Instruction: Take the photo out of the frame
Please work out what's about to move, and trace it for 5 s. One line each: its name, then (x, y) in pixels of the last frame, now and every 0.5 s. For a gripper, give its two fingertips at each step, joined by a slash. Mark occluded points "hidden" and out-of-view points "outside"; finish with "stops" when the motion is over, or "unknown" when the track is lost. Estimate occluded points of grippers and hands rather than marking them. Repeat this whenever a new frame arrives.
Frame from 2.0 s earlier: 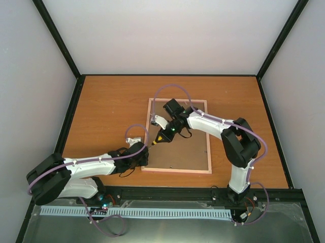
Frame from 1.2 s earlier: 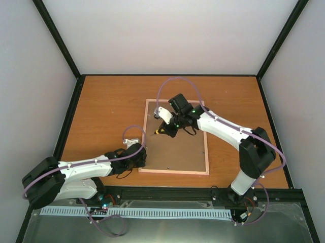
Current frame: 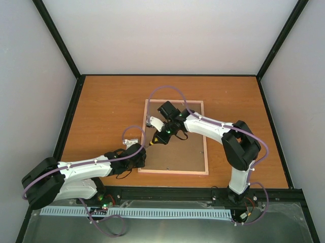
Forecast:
yellow and black screwdriver: (154, 141) (154, 140) (156, 136) (151, 140) (152, 141) (151, 142) (151, 140) (155, 134) (167, 119) (169, 112) (161, 109)
robot's left gripper: (139, 158)/(142, 157) (139, 158)/(142, 157) (139, 157)/(142, 157) (139, 158)/(142, 157) (139, 158)/(142, 157) (139, 158)/(142, 157) (139, 158)/(142, 157) (135, 155)/(144, 154) (130, 135)/(139, 133) (138, 130)/(145, 129) (139, 133)/(145, 132)
robot's right gripper: (153, 142)/(154, 140) (153, 141)/(154, 139) (155, 135)/(156, 134) (150, 141)/(151, 139) (150, 142)/(151, 140) (148, 143)/(148, 141) (151, 138)/(152, 136) (155, 133)/(156, 131) (168, 120)/(170, 118) (169, 114)/(170, 112) (159, 107)/(160, 106)

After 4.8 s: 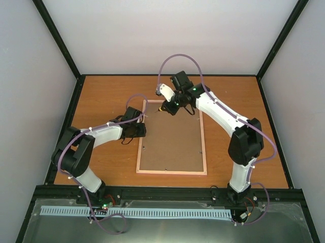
yellow and black screwdriver: (162, 108) (158, 109) (152, 112) (150, 114) (150, 114) (149, 115) (150, 116) (150, 114) (149, 114) (149, 114) (163, 108)
robot's left gripper: (139, 131)/(145, 131) (139, 136)/(142, 135) (136, 140)/(139, 140) stops
robot's right gripper: (162, 109)/(163, 107) (156, 110)/(158, 109) (149, 114)/(151, 112) (147, 114)/(148, 113) (147, 116)/(148, 115) (147, 115)/(148, 114) (148, 115)/(149, 114) (149, 114)/(150, 113) (148, 116)/(149, 114) (149, 114)/(150, 113) (162, 109)/(163, 107)

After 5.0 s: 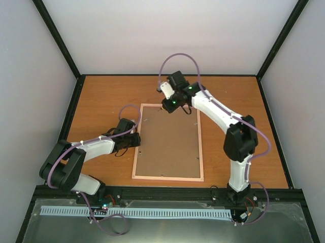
wooden picture frame: (169, 141) (166, 139) (165, 139) (165, 139) (165, 139) (166, 138) (171, 139) (177, 143) (179, 145) stops
yellow and black screwdriver: (164, 107) (177, 127) (190, 146) (199, 162) (202, 165) (204, 156) (210, 137) (206, 123) (198, 111) (185, 109) (167, 114)
robot's left gripper: (137, 140)/(139, 139) (134, 142)/(137, 141) (128, 139)/(140, 134) (141, 95)/(153, 93) (144, 99)/(154, 99) (140, 104)/(150, 104) (132, 124)/(141, 123) (134, 148)/(143, 146) (133, 143)/(140, 141) (134, 144)/(140, 142) (135, 148)/(140, 146)
robot's right gripper: (163, 107)/(165, 106) (177, 128)/(178, 126) (190, 147)/(191, 145) (200, 165)/(200, 162) (203, 168)/(203, 165) (204, 156)/(204, 154) (212, 137)/(212, 135) (206, 121)/(207, 119) (199, 108)/(200, 107) (182, 110)/(183, 108) (164, 116)/(165, 115)

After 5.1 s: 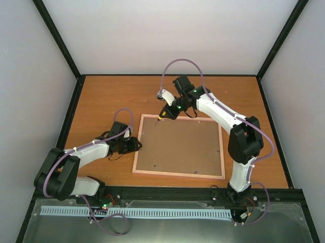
yellow and black screwdriver: (162, 116) (155, 120) (151, 123) (147, 126) (146, 127) (145, 126) (145, 125) (145, 124) (147, 124) (145, 124) (145, 125)
robot's right gripper: (160, 116)/(161, 115) (153, 120)/(154, 119) (148, 126)/(149, 124) (145, 127)/(146, 126) (143, 129)/(144, 127) (143, 127)/(144, 126) (143, 126)/(144, 125) (145, 123)/(146, 122) (145, 124)/(146, 122) stops

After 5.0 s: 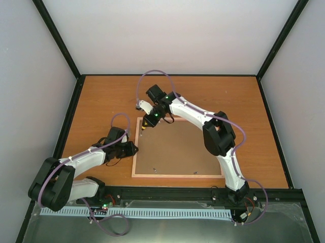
wooden picture frame: (178, 147) (178, 147) (177, 147) (177, 147) (177, 147) (177, 146) (175, 141) (173, 138) (173, 140) stops
yellow and black screwdriver: (145, 126) (149, 125) (167, 134) (184, 156) (191, 174) (198, 171) (198, 164) (199, 161) (201, 157) (201, 147) (200, 142)
robot's left gripper: (135, 150)/(138, 150) (135, 150)/(138, 150) (133, 132)/(144, 130) (146, 112)/(157, 111) (149, 115)/(159, 115) (150, 117)/(159, 118) (143, 114)/(155, 115) (147, 113)/(158, 115) (141, 124)/(150, 125) (133, 142)/(142, 142) (137, 155)/(145, 154)
robot's right gripper: (143, 126)/(144, 125) (147, 124)/(148, 123) (164, 130)/(165, 128) (184, 157)/(183, 155) (190, 174)/(190, 172) (197, 170)/(197, 168) (198, 165)/(198, 163) (198, 157)/(198, 155) (202, 154)/(202, 152) (201, 142)/(202, 140) (202, 138)/(203, 136)

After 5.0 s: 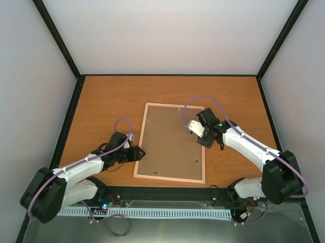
yellow and black screwdriver: (200, 142) (197, 130) (179, 134) (154, 144) (151, 146) (149, 142) (147, 140) (145, 150) (144, 152) (144, 150) (144, 150)
robot's left gripper: (137, 155)/(145, 153) (135, 157)/(142, 155) (136, 164)/(143, 162) (135, 164)/(141, 163) (135, 163)/(141, 162) (137, 165)/(142, 164) (135, 167)/(138, 167) stops
robot's right gripper: (202, 138)/(203, 136) (201, 128)/(202, 126) (168, 129)/(169, 127) (152, 143)/(152, 141) (149, 146)/(149, 144) (151, 143)/(151, 141) (145, 140)/(145, 138) (142, 151)/(143, 149) (142, 152)/(143, 150) (142, 150)/(143, 148) (142, 148)/(143, 146)

